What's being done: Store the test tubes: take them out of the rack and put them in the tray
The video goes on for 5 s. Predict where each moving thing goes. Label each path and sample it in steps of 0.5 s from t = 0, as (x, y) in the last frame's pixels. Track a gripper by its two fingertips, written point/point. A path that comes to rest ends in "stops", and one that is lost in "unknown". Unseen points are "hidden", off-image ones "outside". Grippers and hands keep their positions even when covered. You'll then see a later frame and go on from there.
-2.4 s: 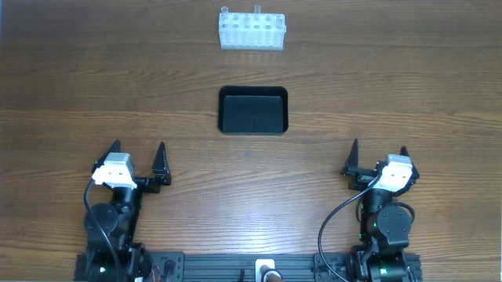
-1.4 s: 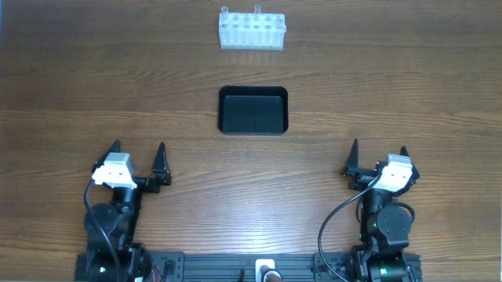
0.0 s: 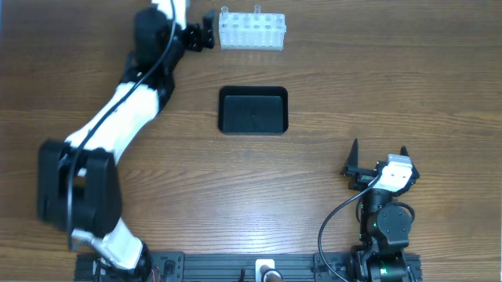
clear test tube: (225, 22) (225, 22) (225, 22) (225, 22) hidden hidden hidden hidden hidden (236, 92) (233, 98)
robot's left gripper: (174, 2)/(213, 9) outside/(235, 2) outside/(237, 3) (209, 2)/(236, 7) (213, 6)/(233, 9) (220, 6)/(230, 7) (224, 6)/(228, 7) (226, 4)/(230, 4) outside (232, 63)/(236, 63) (232, 76)/(236, 76)

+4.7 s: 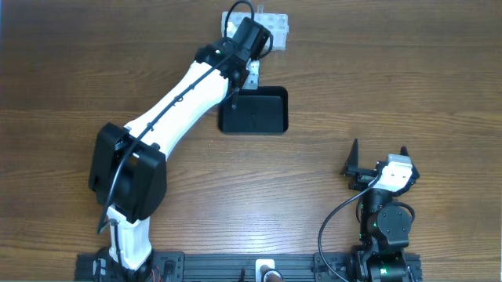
clear test tube: (236, 92) (231, 102) (231, 110) (229, 111) stops
robot's left gripper: (235, 72)/(239, 73) (231, 82)/(235, 82) (231, 88)/(234, 88) (227, 94)/(238, 94) (217, 37)/(256, 33) (217, 2)/outside (226, 17)/(262, 17) (232, 13)/(262, 14) (240, 14)/(257, 15) (246, 13)/(254, 14) (248, 14)/(253, 14)

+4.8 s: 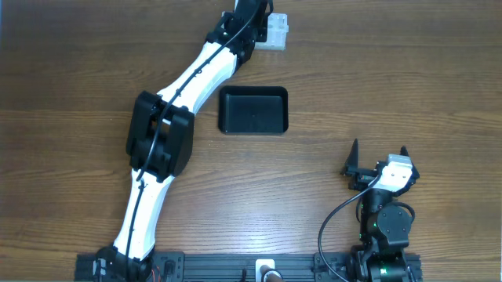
clear test tube: hidden hidden hidden (236, 79) (236, 97) (236, 105) (236, 109) (237, 110) stops
robot's left gripper: (248, 14)/(253, 14) (249, 12)/(253, 13) outside (236, 69)/(240, 69) (237, 79)/(241, 79) (238, 86)/(241, 86) (237, 90)/(241, 90) (237, 91)/(246, 91) (222, 54)/(255, 54) outside (93, 93)/(142, 90)

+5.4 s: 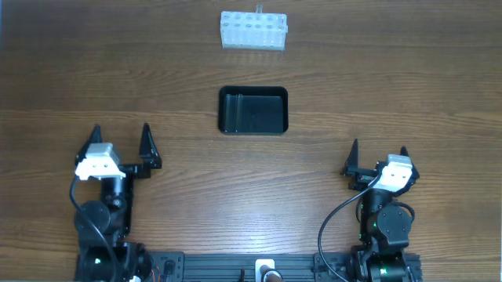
robot's left gripper: (100, 126)/(145, 124) (115, 141)/(156, 140) stops
robot's right gripper: (357, 141)/(401, 148) (357, 141)/(401, 148) (358, 141)/(401, 148) (357, 141)/(401, 148) (358, 140)/(402, 146) (350, 118)/(395, 121) (269, 64)/(309, 57) (223, 28)/(261, 27) (229, 13)/(265, 15) (238, 5)/(271, 8) (242, 8)/(265, 10)

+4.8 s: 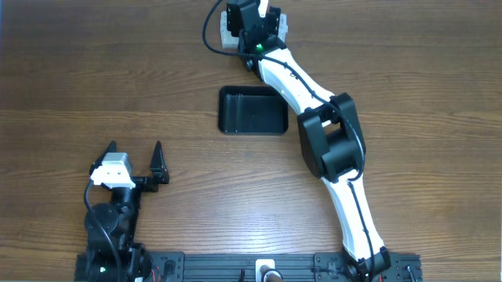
clear test tube: hidden hidden hidden hidden hidden hidden hidden (260, 98) (254, 105) (252, 110) (250, 112)
robot's right gripper: (239, 6)/(268, 8) (246, 8)/(263, 9) (252, 8)/(263, 9) (257, 8)/(261, 9) (258, 9)/(260, 9) outside (268, 12)/(271, 12) (258, 78)/(260, 78) (251, 86)/(253, 86) (250, 90)/(252, 90) (248, 92)/(250, 92)

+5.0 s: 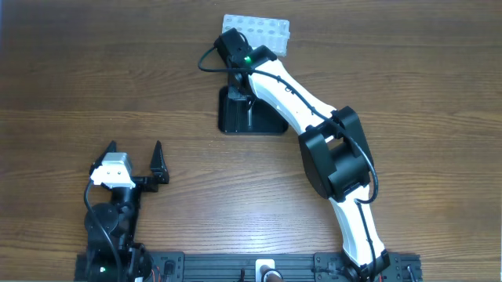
clear test tube: (250, 112) (254, 112) (260, 112) (264, 112) (264, 112) (262, 112) (260, 113) stops
clear test tube: (282, 37) (282, 37) (282, 37) hidden hidden hidden hidden hidden hidden (268, 107) (268, 110)
robot's right gripper: (248, 92)/(250, 92) (246, 95)/(254, 95) (241, 88)/(261, 88) (248, 10)/(285, 7) (261, 20)/(291, 18) (275, 22)/(289, 21) (281, 21)/(283, 21) outside (280, 27)/(284, 27) (266, 84)/(268, 84) (267, 96)/(271, 96)

